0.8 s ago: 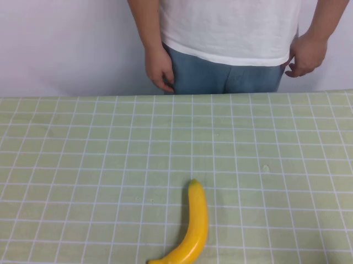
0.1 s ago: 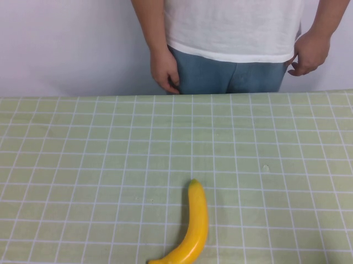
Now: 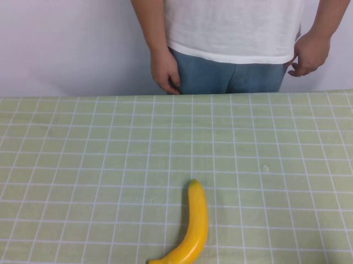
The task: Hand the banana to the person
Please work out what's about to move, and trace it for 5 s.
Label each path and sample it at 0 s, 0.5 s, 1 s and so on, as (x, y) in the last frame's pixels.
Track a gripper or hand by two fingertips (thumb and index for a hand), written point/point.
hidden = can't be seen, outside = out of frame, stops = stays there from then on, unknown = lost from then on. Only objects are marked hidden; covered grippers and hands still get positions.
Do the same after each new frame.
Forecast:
yellow banana: (191, 230) (191, 230) (191, 230) (191, 230) (191, 230) (191, 230) (191, 230) (191, 230) (190, 228) (182, 164) (178, 107)
human hand on the left: (178, 85)/(179, 94) (177, 88)/(175, 95) (176, 87)/(176, 94) (176, 87)/(176, 94) (176, 87)/(176, 94) (187, 79)/(194, 87) (179, 82)/(181, 93) (177, 83)/(180, 93) (185, 84)/(194, 94) (158, 99)/(192, 128) (147, 103)/(180, 143)
robot's left gripper: outside outside outside outside outside (21, 178)/(21, 178) (123, 202)/(146, 210) (181, 247)/outside outside (175, 206)/(188, 218) (156, 123)/(163, 141)

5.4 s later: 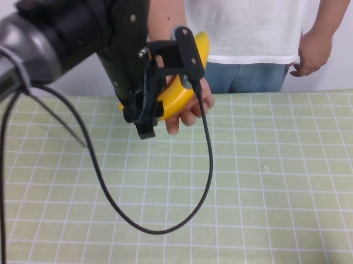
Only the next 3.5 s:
yellow banana: (178, 86) (179, 95) (180, 94) (181, 92) stops
human hand on the left: (161, 95)/(173, 133) (172, 99)/(176, 117) (174, 99)/(178, 114) (176, 99)/(179, 111) (178, 99)/(180, 107) stops
robot's left gripper: (149, 107)/(151, 122) (157, 117)/(160, 131) (150, 99)/(163, 128) (80, 51)/(87, 60) (13, 167)/(14, 167) (19, 148)/(19, 149) outside outside

